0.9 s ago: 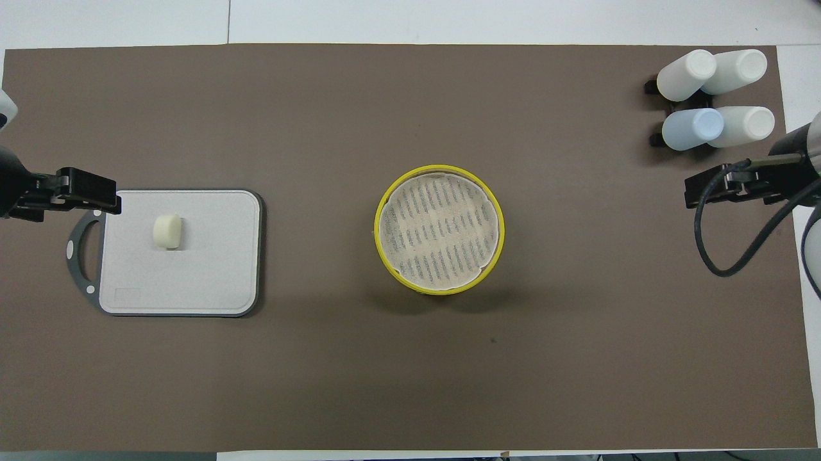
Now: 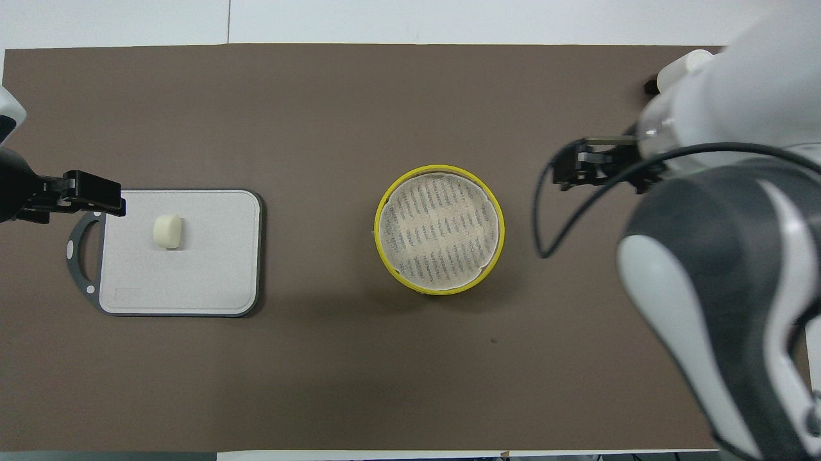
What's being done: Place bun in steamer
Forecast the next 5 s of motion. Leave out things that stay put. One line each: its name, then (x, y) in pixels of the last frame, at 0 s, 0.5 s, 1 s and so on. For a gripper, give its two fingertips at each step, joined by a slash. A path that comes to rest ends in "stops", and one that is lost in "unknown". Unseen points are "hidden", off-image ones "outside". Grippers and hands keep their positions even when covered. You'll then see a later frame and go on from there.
small white bun: (168, 232) (168, 232) (168, 232) (167, 231) (159, 228) (163, 215) (179, 219) (228, 220) hidden hidden hidden
yellow-rimmed woven steamer lid: (439, 229) (439, 229) (439, 229) (439, 229) (439, 229) (444, 228) hidden (655, 157) (692, 171) (681, 171) (663, 166)
robot's left gripper: (130, 216)/(67, 222) (156, 233)/(106, 234) (178, 226)/(133, 223) (178, 226)/(153, 224) (168, 225)/(158, 224) (168, 202)/(156, 202) (183, 205)/(169, 207) (314, 207)/(301, 210) (422, 227)/(411, 229) (430, 224)/(410, 229) (424, 212)/(376, 225)
robot's right gripper: (496, 199)/(434, 196) (422, 200)/(368, 199) (406, 215)/(355, 215) (402, 229)/(356, 233) (387, 239)/(361, 241) (382, 242)/(377, 242) (475, 183)/(469, 184) (632, 173)/(627, 174) (632, 191)/(627, 192) (622, 192)/(617, 193) (608, 188)/(602, 190)

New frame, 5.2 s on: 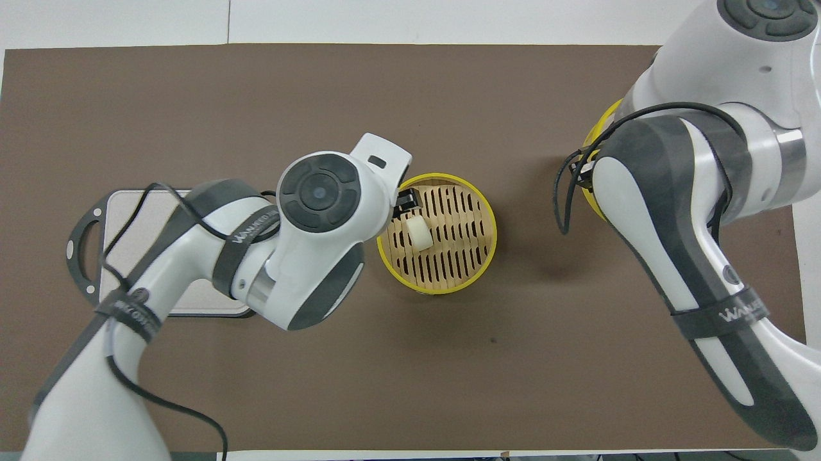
yellow-rimmed woven steamer lid: (653, 161) (522, 192) (435, 219) (438, 224) stops
robot's left gripper: (388, 201)/(336, 219) (195, 192)/(133, 204) (140, 207)/(74, 215) (133, 215)/(64, 222) (130, 218)/(62, 226) stops
robot's right gripper: (585, 183)/(580, 184) (408, 229)/(403, 230) (372, 229)/(367, 229) (379, 234)/(374, 235) (380, 236)/(375, 236) (380, 236)/(375, 236) (400, 234)/(365, 235) (439, 204)/(384, 202) (639, 190)/(570, 195) (783, 204)/(707, 206) (778, 212)/(707, 213)

